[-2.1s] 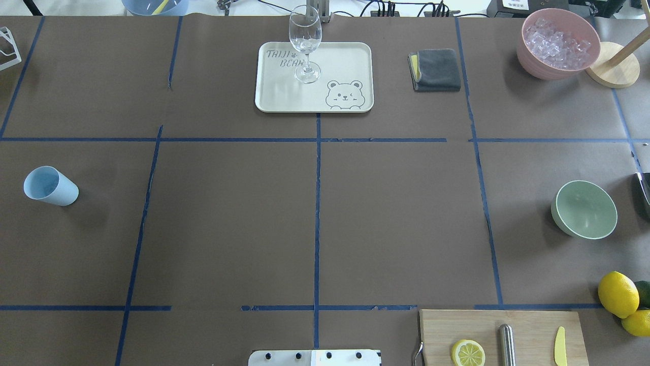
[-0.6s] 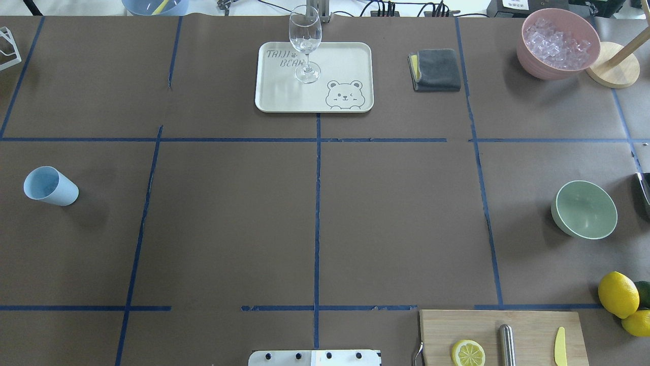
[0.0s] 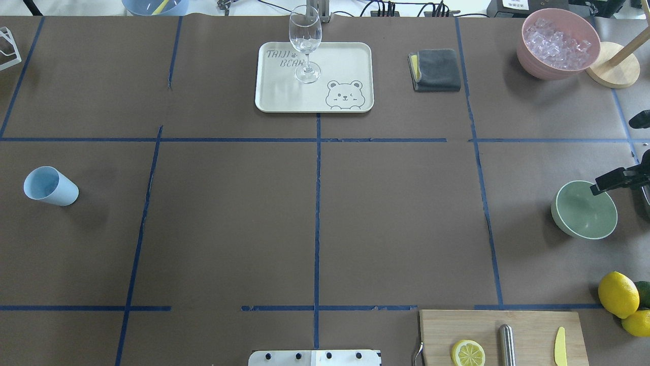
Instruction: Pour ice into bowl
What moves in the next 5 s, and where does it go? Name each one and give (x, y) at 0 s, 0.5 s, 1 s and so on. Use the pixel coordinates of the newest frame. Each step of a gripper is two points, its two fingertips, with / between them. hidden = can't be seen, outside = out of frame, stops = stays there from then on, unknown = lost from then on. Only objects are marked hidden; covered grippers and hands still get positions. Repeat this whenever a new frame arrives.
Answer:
green bowl: (584, 209) (583, 209) (578, 207) (513, 190) (409, 178) (299, 190) (278, 198) (271, 198) stops
robot's right gripper: (595, 191)/(629, 186) (581, 204)/(611, 199) (586, 206)/(592, 205) (541, 191)/(543, 191) (415, 190)/(418, 191) (323, 202)/(326, 204) (299, 211)/(302, 212) (295, 211)/(297, 212) (293, 211)/(297, 213) (278, 195)/(308, 211) (321, 172)/(355, 193)

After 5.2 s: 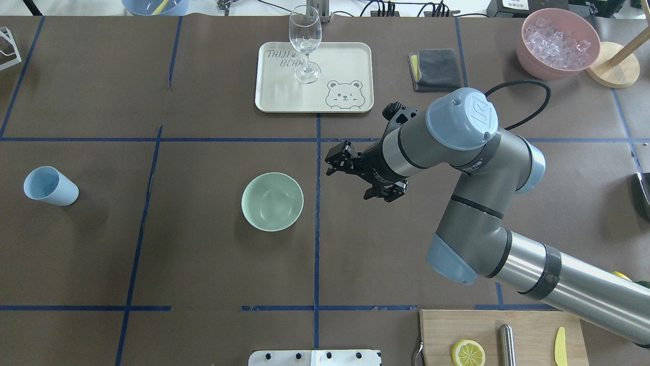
robot's left gripper: outside outside outside/(2, 162) outside/(20, 179) outside/(35, 200) (7, 214)/(45, 214) (15, 211)/(54, 211) (38, 209)/(77, 210) (40, 202)/(79, 202) (43, 189)/(81, 187) (42, 182)/(80, 180)

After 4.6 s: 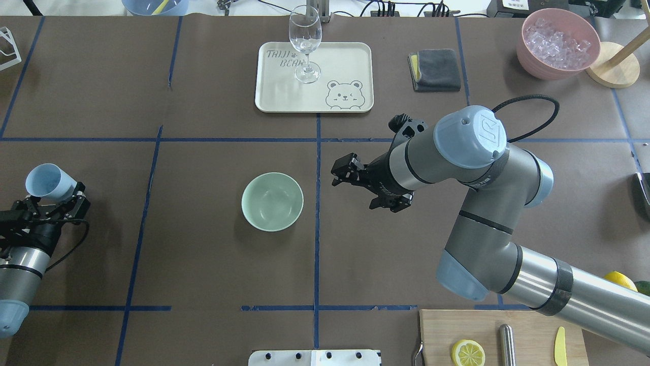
light blue cup: (52, 184) (51, 182) (49, 180) (60, 170) (113, 154) (202, 154) (227, 161) (228, 164) (228, 166) stops
clear ice cubes: hidden hidden hidden hidden hidden (201, 157) hidden hidden hidden (273, 208) (274, 207)
robot's left gripper: (43, 187)/(81, 185) (42, 182)/(80, 179) (44, 177)/(76, 175) (48, 172)/(75, 170) (107, 142)/(138, 148) (201, 140)/(227, 157) (215, 146)/(234, 166) (217, 150)/(223, 173) (229, 156)/(225, 177) (235, 152)/(222, 171) (233, 145)/(220, 163)
robot's right gripper: (335, 183)/(369, 204) (334, 183)/(368, 204) (334, 183)/(368, 204) (334, 184)/(369, 205) (336, 186)/(370, 207) (343, 188)/(377, 209) (348, 191)/(382, 211) (349, 192)/(383, 212) (349, 191)/(382, 211) (357, 194)/(390, 214) (362, 195)/(394, 214)

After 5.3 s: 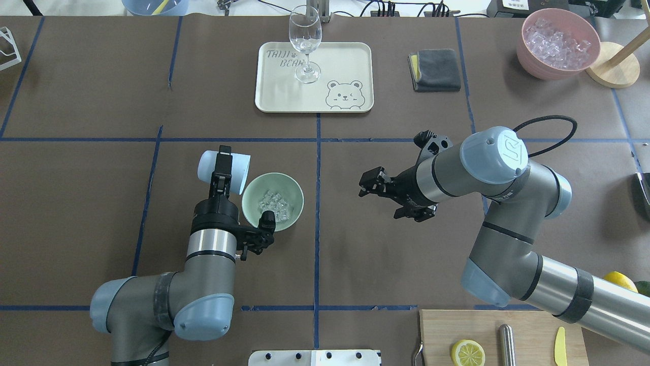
light blue cup: (223, 170) (176, 172) (128, 174) (72, 172) (44, 173) (45, 176) (45, 179) (46, 181) (46, 182) stops
robot's left gripper: (224, 147)/(221, 167) (163, 160)/(183, 180) (112, 174)/(144, 180) (59, 173)/(93, 171) (37, 174)/(69, 169) (30, 179)/(60, 174) (36, 179)/(66, 174) (39, 179)/(68, 174) (38, 180)/(68, 175) (30, 183)/(71, 176) (25, 182)/(66, 175)

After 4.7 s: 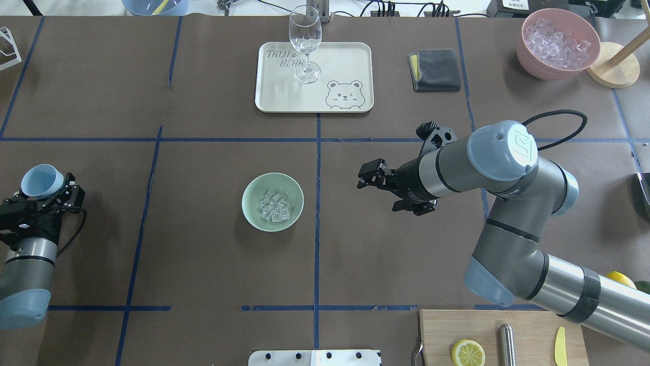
green bowl: (272, 201) (272, 201) (272, 201) (272, 201) (272, 201) (272, 201) (272, 201) (272, 201) (286, 198) (316, 191) (346, 183)
clear ice cubes: (274, 206) (274, 206) (274, 206) (274, 206) (274, 206) (274, 206) (274, 206) (274, 206) (287, 204) (315, 198) (342, 192)
robot's left gripper: (28, 183)/(70, 176) (18, 180)/(61, 172) (8, 175)/(51, 166) (1, 167)/(49, 164) outside/(48, 163) outside/(22, 161) outside outside outside stops
robot's right gripper: (360, 185)/(392, 206) (359, 186)/(391, 207) (358, 187)/(390, 207) (358, 186)/(390, 207) (358, 185)/(391, 206) (352, 188)/(385, 209) (316, 194)/(352, 214) (276, 194)/(313, 209) (280, 202)/(316, 211) (295, 214)/(306, 217) (348, 193)/(349, 193)

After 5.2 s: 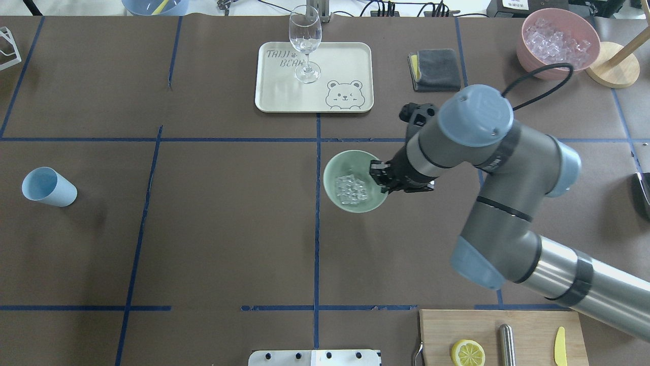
green bowl: (355, 181) (454, 191) (508, 199) (528, 202) (534, 203) stops
clear ice cubes: (350, 190) (445, 199) (498, 207) (518, 211) (524, 212) stops
robot's right gripper: (377, 190)/(379, 190) (478, 195)/(479, 195) (534, 204)/(536, 204) (553, 208)/(554, 208) (557, 208)/(559, 209) (563, 198)/(575, 201) (608, 173)/(640, 180) outside outside outside outside

